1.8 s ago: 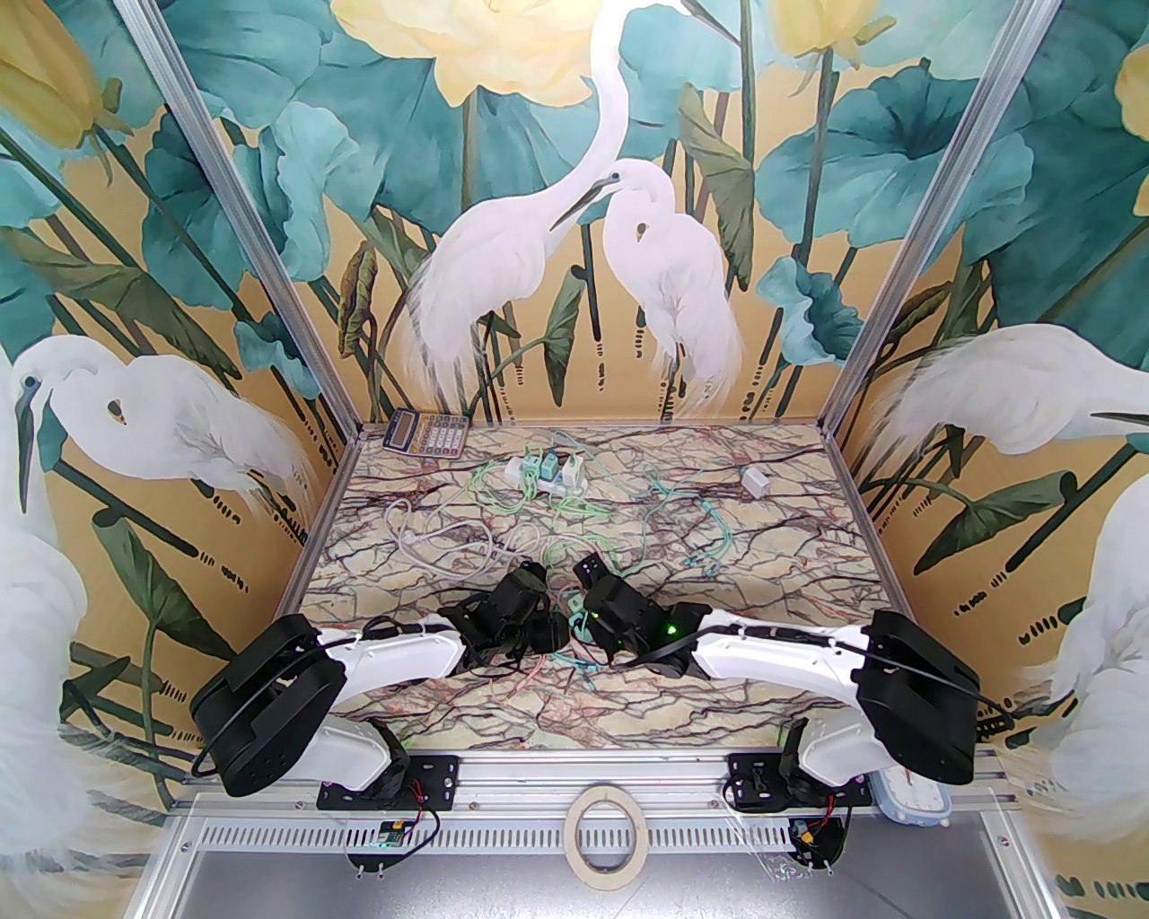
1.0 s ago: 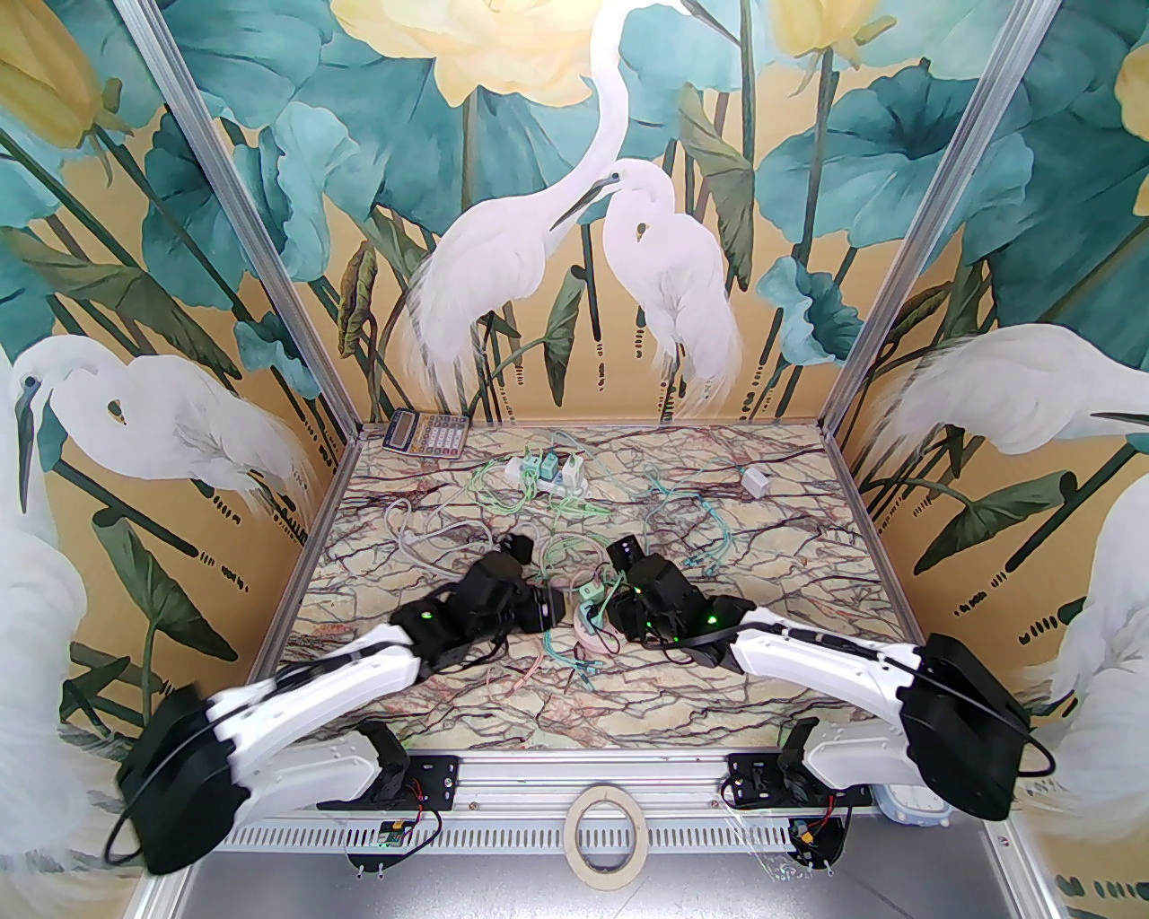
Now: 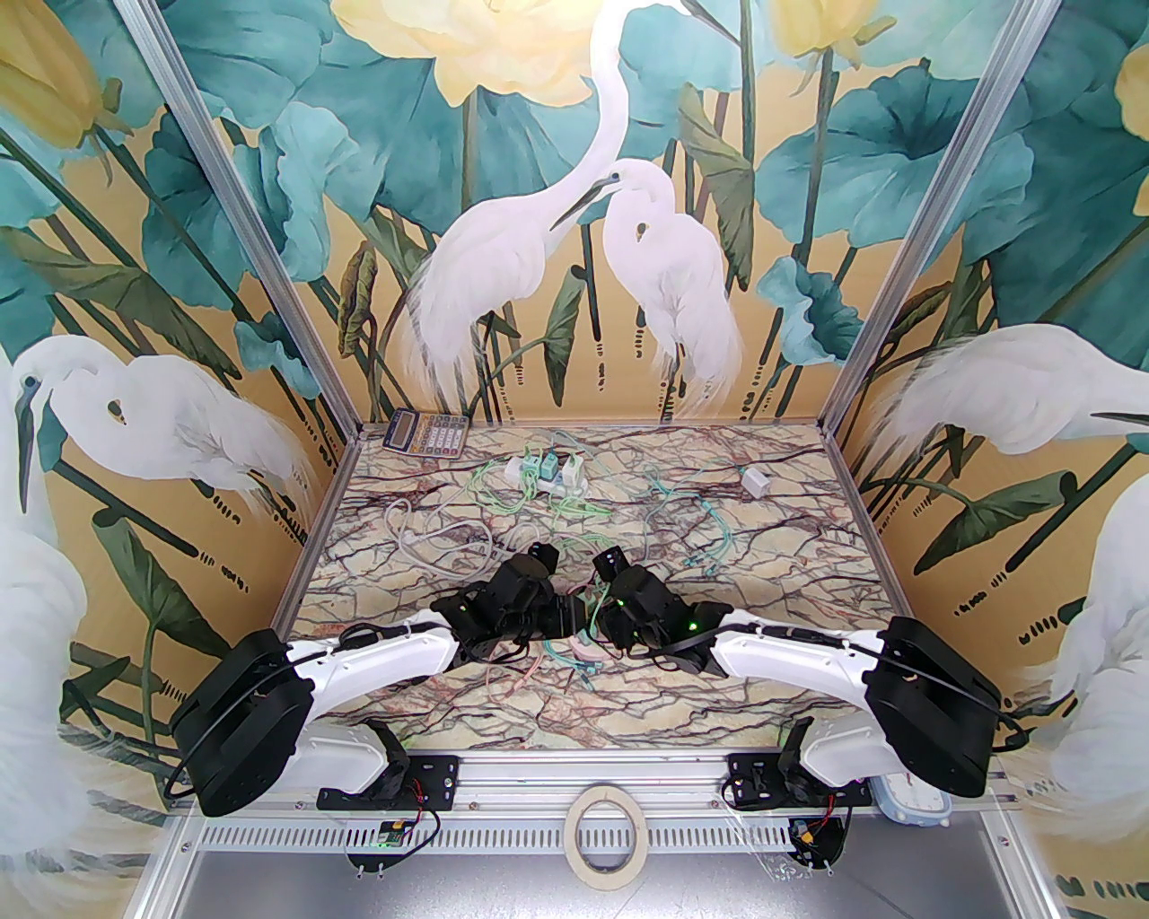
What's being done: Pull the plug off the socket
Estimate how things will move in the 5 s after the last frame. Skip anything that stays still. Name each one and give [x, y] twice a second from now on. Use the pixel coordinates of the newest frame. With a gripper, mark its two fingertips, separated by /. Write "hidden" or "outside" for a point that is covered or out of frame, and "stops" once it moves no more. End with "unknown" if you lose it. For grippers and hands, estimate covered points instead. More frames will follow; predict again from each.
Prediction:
round pink socket: [598, 626] [598, 626] [604, 629] [604, 629] [641, 617] [650, 614] [650, 613] [652, 612] [652, 612] [652, 612] hidden
teal plug: [591, 625] [592, 626] [595, 628] [595, 627] [634, 612] [644, 608] [644, 608] [644, 608] [645, 609] [648, 610] hidden
light green plug: [591, 601] [592, 603] [594, 605] [591, 605] [627, 593] [636, 591] [636, 591] [636, 591] [636, 591] [636, 591] hidden
left gripper: [589, 626]/[585, 603] [592, 625]/[589, 601] [595, 623]/[592, 601] [587, 630]/[584, 606] [580, 617]/[576, 592] [573, 621]/[570, 597] [573, 625]/[569, 601] [578, 625]/[574, 600] [590, 627]/[587, 603] [641, 630]/[639, 607] [649, 626]/[645, 604]
right gripper: [601, 634]/[600, 614] [601, 634]/[600, 614] [621, 613]/[619, 594] [694, 575]/[693, 556] [741, 560]/[743, 542] [743, 554]/[746, 533] [730, 559]/[736, 532] [710, 571]/[717, 542] [658, 620]/[658, 595] [675, 634]/[675, 610] [685, 631]/[686, 607]

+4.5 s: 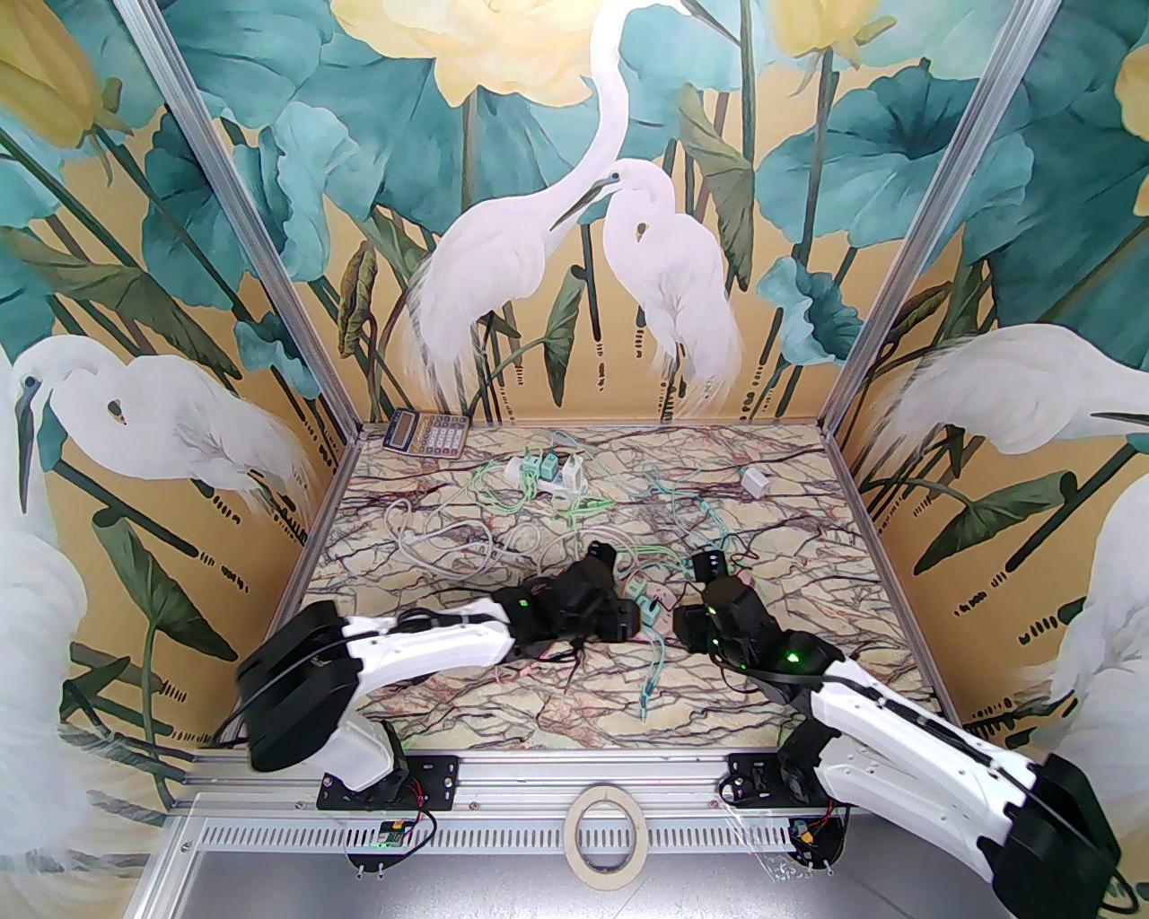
round pink socket: [652, 612] hidden hidden hidden [627, 592] [625, 591] [625, 594] [626, 596] [628, 596] [627, 593] [621, 589]
left gripper: [641, 630]/[639, 607] [649, 626]/[645, 604] [658, 623]/[650, 602] [666, 619]/[655, 599] [634, 603]/[625, 585] [637, 598]/[625, 583] [637, 597]/[625, 582] [637, 597]/[624, 583] [637, 598]/[623, 585] [636, 597]/[621, 584] [628, 591]/[614, 580]
right gripper: [675, 634]/[675, 610] [685, 631]/[686, 607] [694, 629]/[698, 603] [704, 626]/[709, 599] [682, 623]/[684, 598] [679, 619]/[682, 594] [672, 620]/[675, 595] [658, 614]/[660, 590] [641, 603]/[643, 580] [638, 600]/[640, 577] [634, 596]/[636, 571]

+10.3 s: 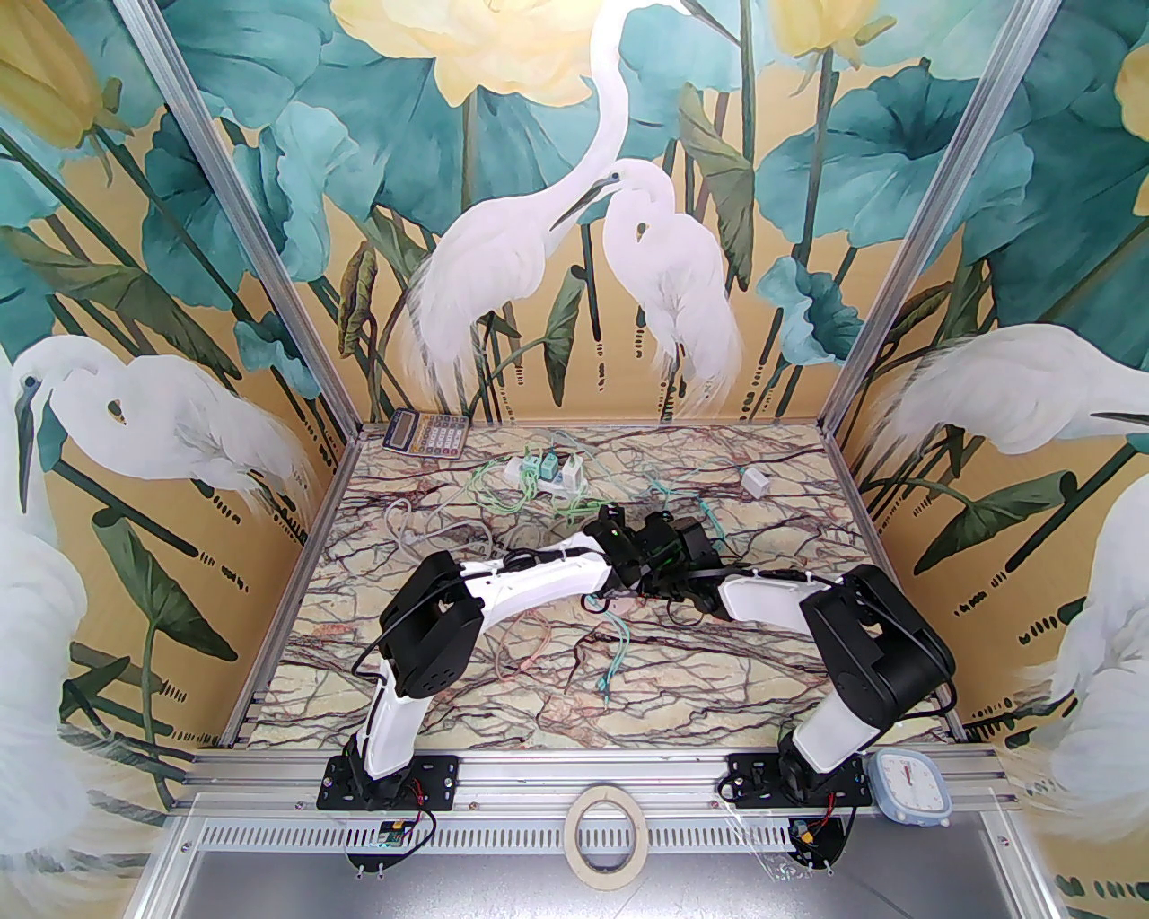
left gripper: [632, 591]/[618, 580] [627, 591]/[613, 581] [623, 592]/[609, 581] [623, 590]/[608, 580] [630, 590]/[614, 581] [623, 583]/[607, 574] [578, 573]/[562, 565] [565, 558]/[549, 552] [668, 530]/[652, 524] [713, 557]/[691, 549] [702, 553]/[678, 544]
right gripper: [625, 594]/[627, 569] [623, 594]/[625, 569] [622, 594]/[624, 569] [621, 594]/[623, 569] [627, 600]/[629, 575] [639, 606]/[641, 581] [646, 603]/[648, 578] [653, 602]/[656, 576] [697, 597]/[706, 569] [714, 599]/[727, 570] [715, 598]/[727, 569]

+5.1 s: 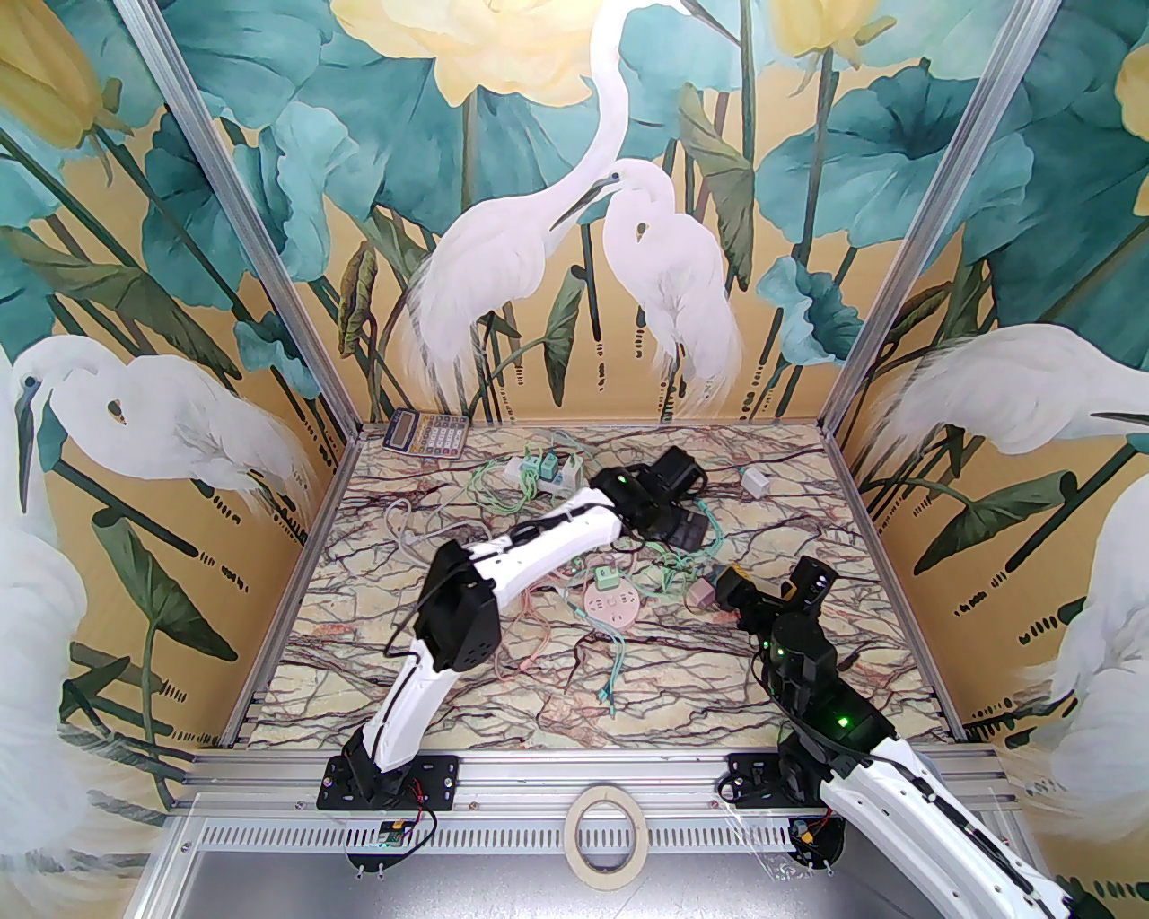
teal plug: [702, 564] [706, 565] hidden hidden hidden hidden hidden hidden [731, 580] [727, 578] hidden
left gripper: [698, 549]/[673, 540] [636, 560]/[612, 551] [611, 596]/[611, 573] [619, 613]/[628, 589] [614, 606]/[628, 584] [615, 599]/[629, 577] [613, 596]/[627, 575] [610, 599]/[623, 583] stops
right gripper: [715, 598]/[727, 569] [692, 602]/[702, 575] [656, 610]/[661, 585] [652, 606]/[657, 580] [653, 605]/[659, 578] [653, 605]/[659, 578] [649, 608]/[655, 582] [632, 608]/[634, 583] [632, 619]/[634, 594] [623, 603]/[627, 578] [622, 602]/[625, 577]

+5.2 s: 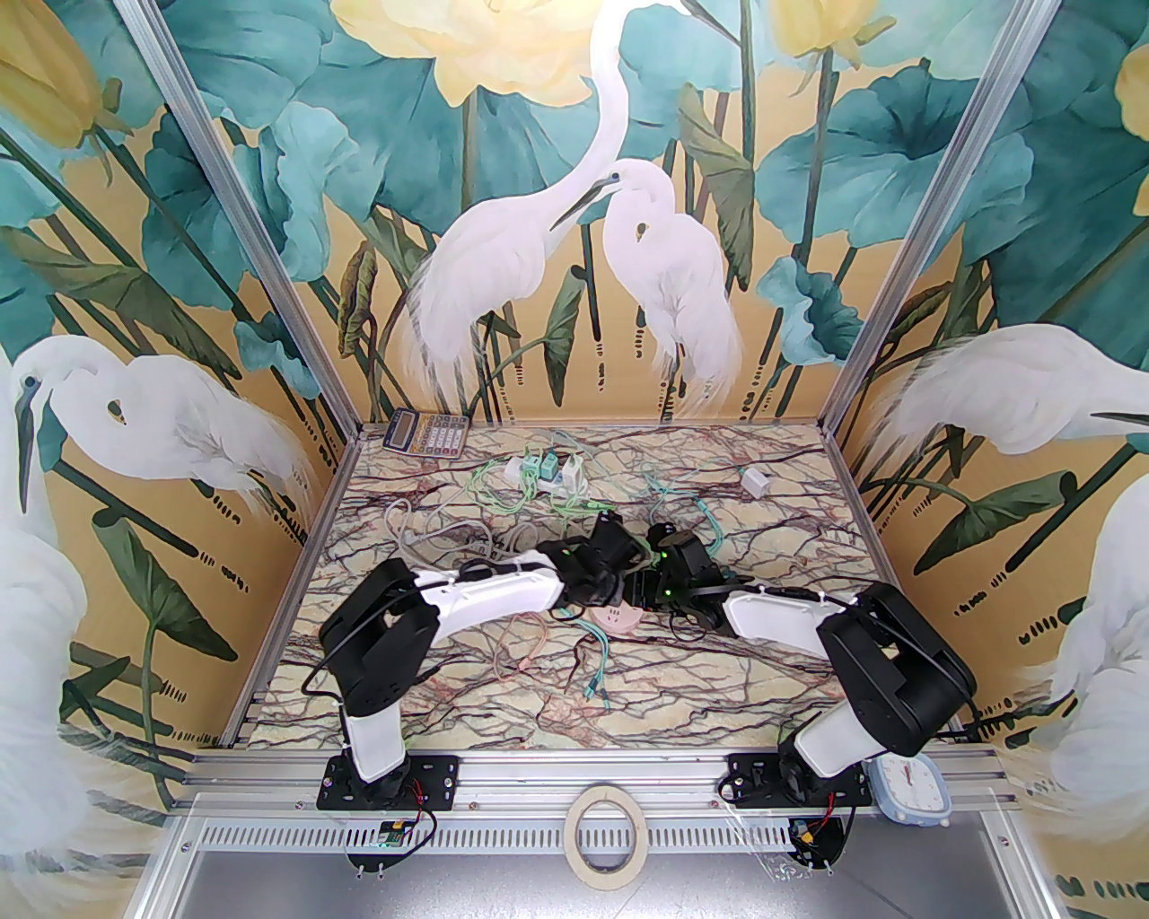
light green plug: hidden hidden hidden hidden [580, 598] hidden [578, 592] hidden [499, 616] [493, 607] [485, 596]
left gripper: [603, 603]/[616, 587] [599, 603]/[611, 588] [594, 599]/[607, 585] [593, 599]/[606, 585] [588, 598]/[602, 583] [593, 594]/[608, 580] [572, 596]/[587, 579] [526, 594]/[531, 569] [497, 619]/[505, 598] [491, 606]/[487, 587] [483, 589]/[461, 573]

